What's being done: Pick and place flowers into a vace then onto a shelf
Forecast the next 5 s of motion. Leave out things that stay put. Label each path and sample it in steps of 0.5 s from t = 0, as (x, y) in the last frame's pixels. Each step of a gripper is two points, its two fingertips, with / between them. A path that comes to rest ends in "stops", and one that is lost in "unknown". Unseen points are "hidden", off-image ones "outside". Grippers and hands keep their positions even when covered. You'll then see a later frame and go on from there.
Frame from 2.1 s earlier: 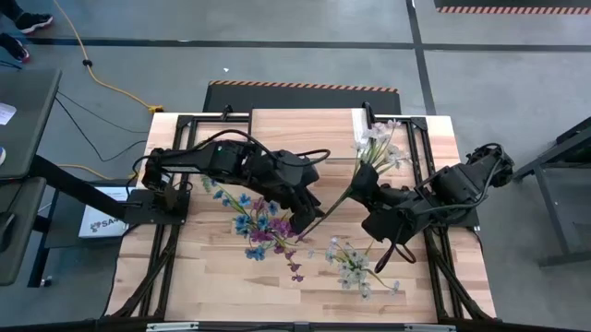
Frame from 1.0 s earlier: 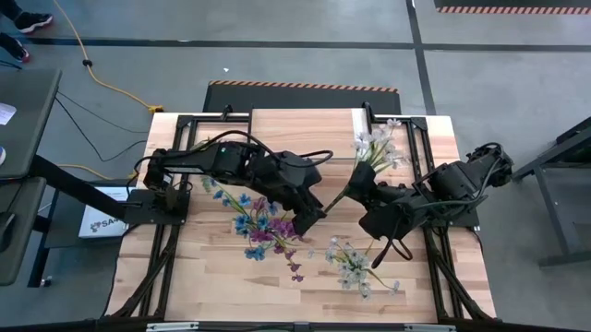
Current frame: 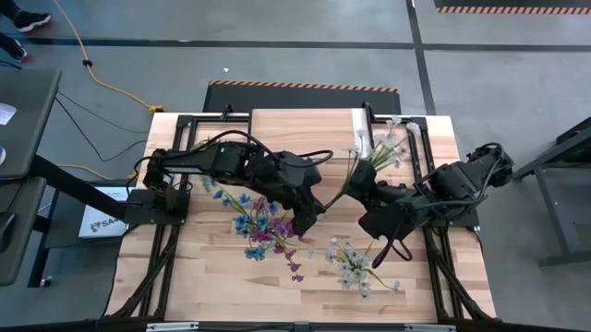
white flower bunch: (369, 161) (372, 160) (370, 138) (364, 90) (372, 86) (406, 173) (411, 220) (402, 231) (404, 225) (408, 217) (414, 221)
robot's left gripper: (323, 208)/(324, 210) (324, 204)/(324, 206) (320, 188)/(321, 190) (316, 137)/(317, 139) (326, 144)/(327, 147) (331, 211)/(331, 215) (343, 241)/(343, 245) (345, 259)/(345, 262) (346, 257)/(346, 261) (349, 247)/(350, 251) (350, 248)/(350, 251)
robot's right gripper: (343, 190)/(343, 190) (343, 198)/(341, 194) (350, 213)/(345, 204) (367, 224)/(364, 213) (372, 214)/(370, 202) (394, 181)/(395, 168) (402, 177)/(402, 164) (404, 175)/(404, 161) (403, 183)/(402, 170) (385, 213)/(382, 199) (366, 230)/(361, 216)

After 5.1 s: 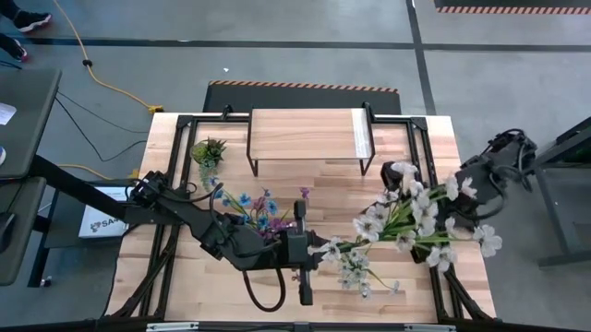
white flower bunch: (416, 221) (416, 217) (417, 215) (415, 211) (413, 206) (407, 199) (422, 180) (436, 161) (431, 177) (426, 192) (441, 225)
robot's left gripper: (350, 246)/(350, 249) (351, 239)/(352, 242) (354, 236)/(355, 239) (356, 234)/(356, 237) (355, 235)/(356, 238) (353, 226)/(355, 240) (349, 212)/(353, 230) (319, 178)/(326, 195) (297, 177)/(303, 192) (294, 181)/(300, 196) (293, 183)/(299, 197)
robot's right gripper: (363, 231)/(357, 217) (360, 238)/(353, 224) (358, 239)/(352, 225) (354, 235)/(349, 223) (350, 232)/(350, 232) (347, 226)/(347, 226) (353, 211)/(353, 211) (372, 189)/(372, 189) (394, 181)/(394, 181) (401, 210)/(401, 210) (416, 248)/(416, 248)

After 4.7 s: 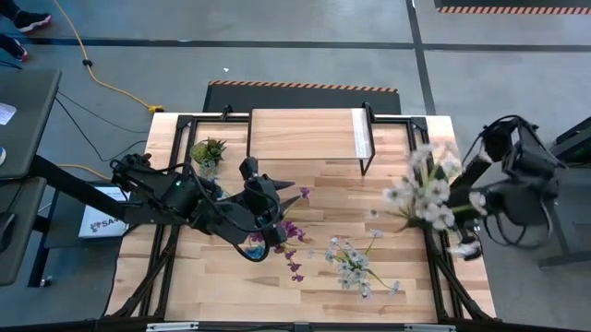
white flower bunch: (431, 197) (448, 243) (452, 280) (439, 298) (409, 295) (381, 289) (369, 289) (364, 287) (359, 287) (354, 285) (361, 289)
robot's left gripper: (293, 181)/(299, 196) (294, 184)/(299, 199) (296, 193)/(301, 208) (294, 198)/(297, 214) (287, 192)/(290, 209) stops
robot's right gripper: (406, 225)/(406, 225) (424, 261)/(424, 261) (421, 299)/(421, 298) (401, 315)/(401, 315) (379, 298)/(379, 298) (375, 295)/(375, 295) (370, 294)/(370, 294) (367, 290)/(367, 290) (364, 289)/(364, 289) stops

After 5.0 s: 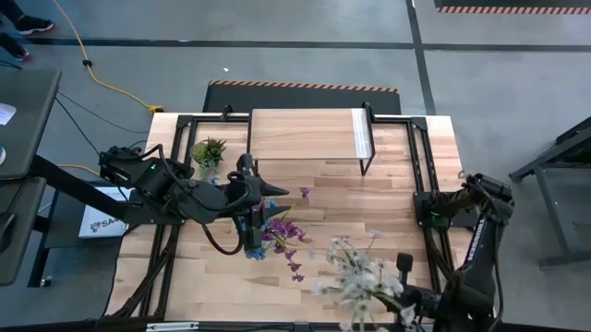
white flower bunch: (361, 289) (357, 286) (353, 284) (350, 283) (349, 282) (348, 281) (348, 279) (348, 278) (344, 277) stops

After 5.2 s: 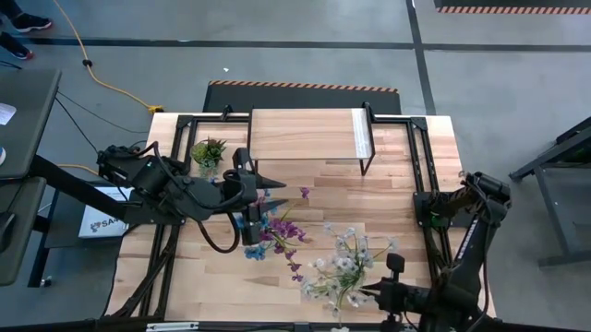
robot's left gripper: (285, 184)/(288, 201) (285, 184)/(288, 201) (269, 169)/(272, 186) (260, 163)/(262, 180) (258, 165)/(261, 182) (254, 165)/(256, 181) stops
robot's right gripper: (359, 289)/(359, 288) (373, 304)/(373, 304) (395, 310)/(395, 310) (385, 304)/(386, 302) (390, 310)/(391, 305) (381, 309)/(384, 298) (379, 310)/(382, 299) (373, 299)/(376, 289) (373, 294)/(376, 284) (371, 291)/(373, 282) (374, 294)/(375, 287)

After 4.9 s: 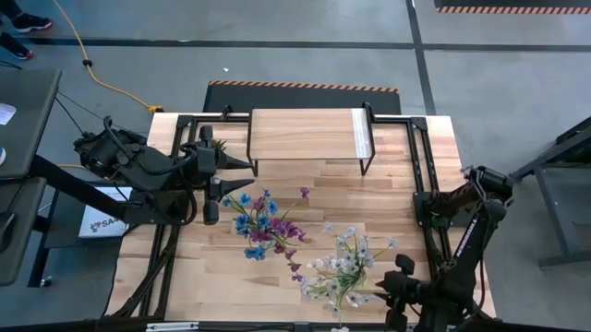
robot's right gripper: (373, 293)/(375, 286) (369, 288)/(370, 281) (365, 286)/(366, 279) (367, 288)/(368, 282) (366, 289)/(368, 282) (365, 285)/(367, 274) (363, 283)/(366, 272) (363, 286)/(366, 275) (361, 286)/(365, 270) (358, 281)/(363, 265) (357, 282)/(362, 266)

